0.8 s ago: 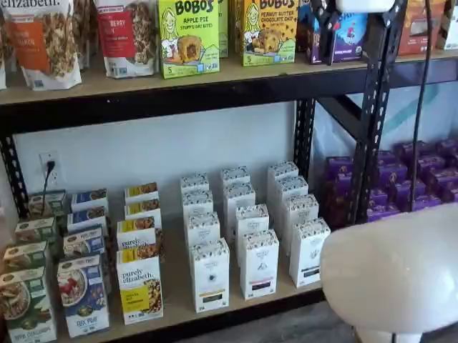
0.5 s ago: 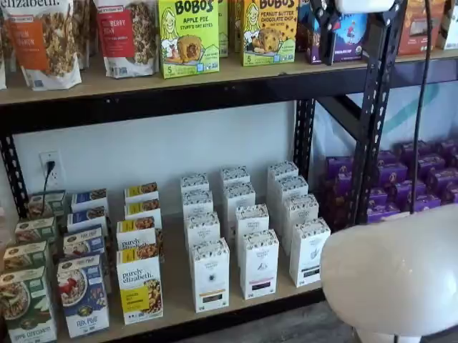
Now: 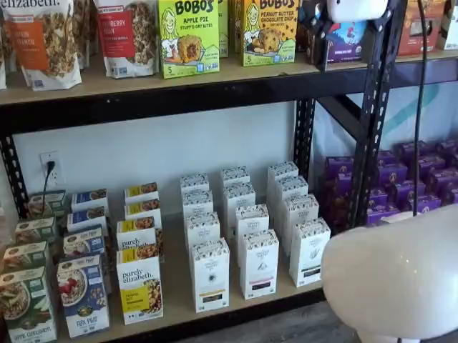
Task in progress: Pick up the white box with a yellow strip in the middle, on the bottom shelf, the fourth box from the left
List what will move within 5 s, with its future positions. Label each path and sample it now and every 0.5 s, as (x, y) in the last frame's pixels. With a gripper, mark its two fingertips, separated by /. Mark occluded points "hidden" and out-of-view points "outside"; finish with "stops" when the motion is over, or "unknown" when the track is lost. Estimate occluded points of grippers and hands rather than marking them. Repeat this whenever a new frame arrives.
gripper: (320, 64)/(364, 58) (304, 91)/(346, 85) (292, 121)/(331, 114) (278, 151)/(314, 145) (264, 181)/(298, 173) (246, 201)/(279, 194) (237, 218)/(268, 210) (231, 226)/(261, 218) (229, 232)/(258, 224) (227, 235)/(255, 227) (226, 238)/(253, 230)

